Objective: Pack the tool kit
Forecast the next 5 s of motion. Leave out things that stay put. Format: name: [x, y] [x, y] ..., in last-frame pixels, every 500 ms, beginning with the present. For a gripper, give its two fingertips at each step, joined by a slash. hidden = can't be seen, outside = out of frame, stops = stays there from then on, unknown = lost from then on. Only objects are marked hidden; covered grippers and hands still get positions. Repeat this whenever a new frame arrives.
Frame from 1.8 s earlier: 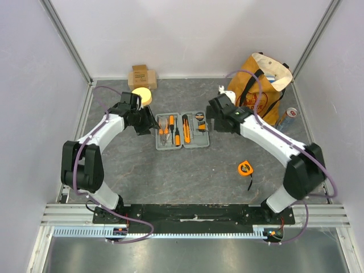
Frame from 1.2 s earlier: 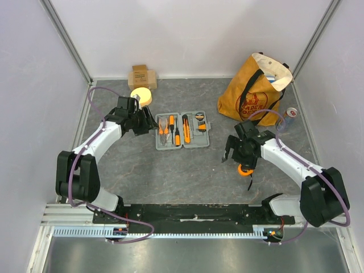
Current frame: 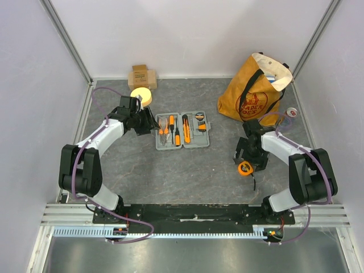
orange tape measure: [245, 168] [245, 168] [233, 168] [218, 167] [218, 167] [218, 167] [217, 166] [209, 162] [208, 159] stops
robot's left gripper: [151, 131]/[160, 128] [151, 131]/[159, 128] [151, 133]/[159, 129] [151, 133]/[159, 129] [146, 133]/[154, 129] [143, 128]/[151, 125] [142, 128]/[150, 124] [141, 128]/[149, 124] [141, 128]/[149, 124] [141, 127]/[149, 123] [144, 127]/[152, 124]
robot's right gripper: [237, 163]/[254, 170] [236, 155]/[254, 162] [221, 165]/[237, 168] [205, 153]/[222, 152] [206, 162]/[223, 164] [207, 171]/[224, 174] [210, 164]/[225, 168] [202, 161]/[214, 159] [201, 158]/[218, 154] [201, 158]/[216, 158] [203, 158]/[215, 157]

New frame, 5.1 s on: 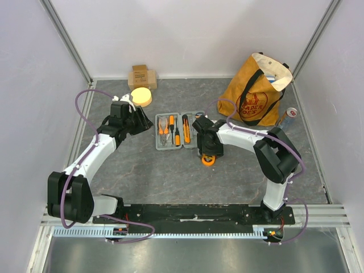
orange tape measure: [208, 159] [206, 146] [199, 135] [201, 139] stops
robot's left gripper: [144, 127]/[152, 124] [145, 128]/[153, 125] [146, 132]/[155, 129] [147, 133]/[155, 129] [147, 133]/[155, 130] [149, 134]/[157, 130] [153, 137]/[161, 133] [156, 137]/[163, 133] [156, 136]/[163, 132] [157, 141]/[164, 137] [158, 141]/[163, 138]
robot's right gripper: [203, 157]/[215, 157] [197, 133]/[210, 132] [194, 136]/[206, 132] [196, 138]/[207, 134] [194, 139]/[209, 134] [195, 137]/[206, 133] [194, 134]/[203, 131] [195, 134]/[200, 131] [194, 136]/[202, 131] [196, 136]/[203, 134] [196, 138]/[202, 136]

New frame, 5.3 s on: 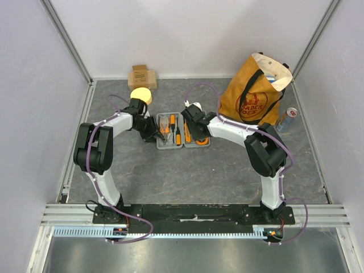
orange tape measure: [201, 139] [202, 139] [202, 139] [202, 139] hidden hidden hidden hidden [183, 142] stops
grey plastic tool case: [183, 130] [184, 130] [184, 130] [184, 130] [184, 130] [184, 132] [180, 133] [176, 134] [173, 132] [169, 130] [169, 130]
robot's left gripper: [158, 141]/[163, 138] [155, 130]/[162, 126] [150, 129]/[158, 125] [136, 121]/[144, 116] [121, 129]/[128, 122] [134, 134]/[140, 127] [147, 134]/[152, 127] [156, 137]/[161, 130] [154, 133]/[157, 130] [148, 126]/[152, 124] [149, 124]/[153, 122]
robot's right gripper: [196, 138]/[202, 136] [195, 134]/[203, 132] [199, 141]/[203, 140] [169, 126]/[178, 122] [156, 151]/[163, 145] [158, 147]/[158, 147] [159, 150]/[159, 150] [155, 151]/[155, 151] [156, 143]/[164, 137] [194, 124]/[204, 123] [192, 141]/[200, 139]

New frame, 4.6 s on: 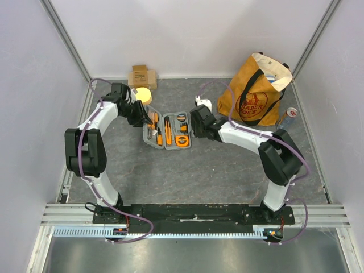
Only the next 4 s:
grey plastic tool case: [168, 130] [169, 130] [173, 130] [178, 130] stops
robot's left gripper: [148, 125]/[152, 123] [150, 124]/[155, 122] [159, 122]/[167, 118] [164, 121]/[171, 116] [163, 133]/[171, 128] [165, 135]/[173, 131] [167, 134]/[174, 131] [166, 133]/[173, 130] [144, 114]/[158, 109]
robot's right gripper: [195, 133]/[204, 132] [192, 141]/[200, 140] [193, 140]/[201, 139] [208, 137]/[219, 137] [191, 121]/[207, 122] [185, 128]/[197, 129] [188, 127]/[190, 127] [187, 125]/[191, 125] [206, 109]/[221, 109]

